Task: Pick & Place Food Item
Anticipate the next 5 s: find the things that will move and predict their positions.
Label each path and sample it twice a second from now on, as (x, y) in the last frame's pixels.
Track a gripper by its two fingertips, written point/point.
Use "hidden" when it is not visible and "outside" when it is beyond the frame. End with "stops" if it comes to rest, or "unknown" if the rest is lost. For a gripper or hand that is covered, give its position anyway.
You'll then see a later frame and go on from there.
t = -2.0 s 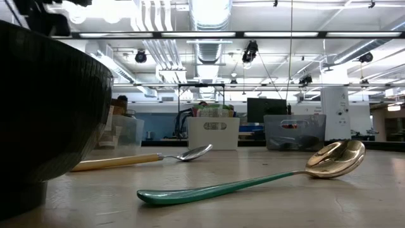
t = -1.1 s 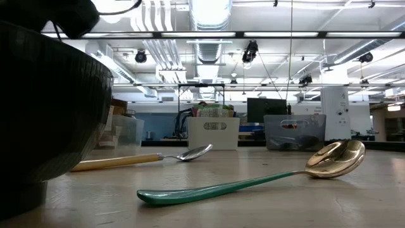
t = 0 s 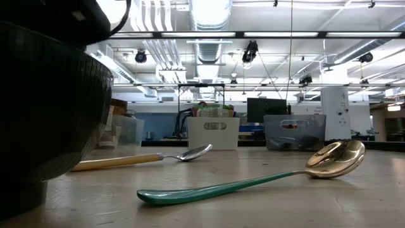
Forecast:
robot's left gripper: outside/(6, 105) outside outside outside outside (34, 116)/(36, 115) (93, 64)/(94, 63) (138, 24)/(139, 23) outside outside outside

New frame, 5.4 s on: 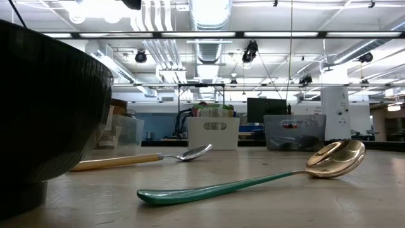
silver spoon with teal handle: hidden hidden hidden hidden hidden (263, 53) (273, 76) (286, 104) (294, 123) (293, 129) (293, 135)
translucent grey utensil bin: (295, 132) (295, 132) (295, 132) (295, 132) (295, 132) (295, 132) (296, 132) (298, 132) (300, 132) (302, 132) (304, 132)
robot's right gripper: outside outside outside outside outside (245, 36)/(245, 37) (268, 89)/(269, 89) (276, 117)/(277, 117) (288, 130)/(289, 130) (285, 130)/(286, 131) (285, 133)/(293, 135)

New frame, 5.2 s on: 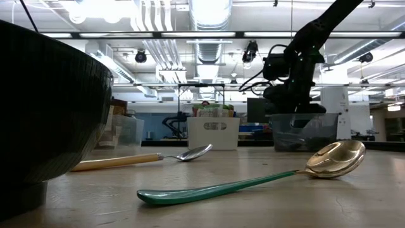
robot's left gripper: outside (103, 29)/outside (38, 70)/(34, 36) (48, 77)/(52, 45) (36, 98)/(42, 65) outside outside outside outside outside outside
robot's right gripper: (283, 131)/(293, 135) (288, 117)/(302, 123) (284, 81)/(297, 91) (271, 70)/(282, 83) (269, 74)/(279, 87) stops

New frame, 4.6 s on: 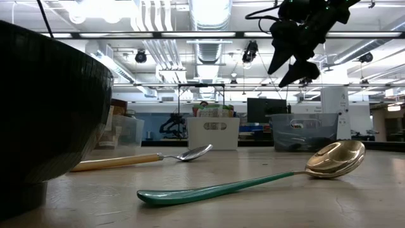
spice container with red lid: hidden hidden hidden (121, 53) (184, 13) (204, 5) (208, 2) stops
robot's left gripper: outside outside outside (118, 73)/(134, 53) (183, 28)/(195, 6) (203, 18)/outside (209, 13)/outside (214, 5)/outside (214, 5)/outside (216, 2)/outside (215, 5)/outside
robot's right gripper: (269, 73)/(279, 86) (269, 72)/(278, 85) (265, 58)/(275, 77) outside/(240, 8) outside outside outside outside outside outside outside

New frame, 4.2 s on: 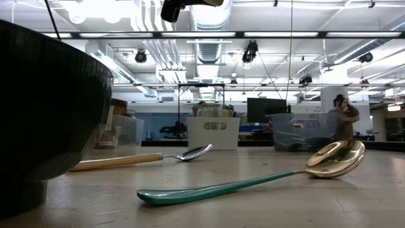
robot's left gripper: (216, 3)/outside (215, 6)/outside (214, 7)/outside (215, 5)/outside outside outside outside outside outside outside outside

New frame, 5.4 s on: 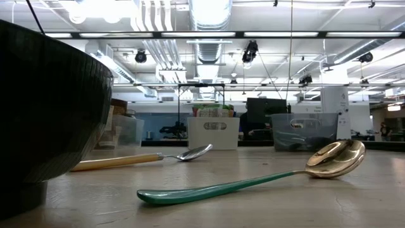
spice container with red lid: hidden hidden hidden hidden (225, 1) (225, 1) (225, 2) (219, 1) (182, 13) (111, 39) hidden
robot's left gripper: outside outside outside outside outside outside outside outside (183, 11)/outside (98, 58)/(114, 54) (93, 94)/(107, 95)
robot's right gripper: outside outside outside outside outside/(231, 3) outside/(232, 8) outside/(232, 7) outside/(232, 9) outside outside outside

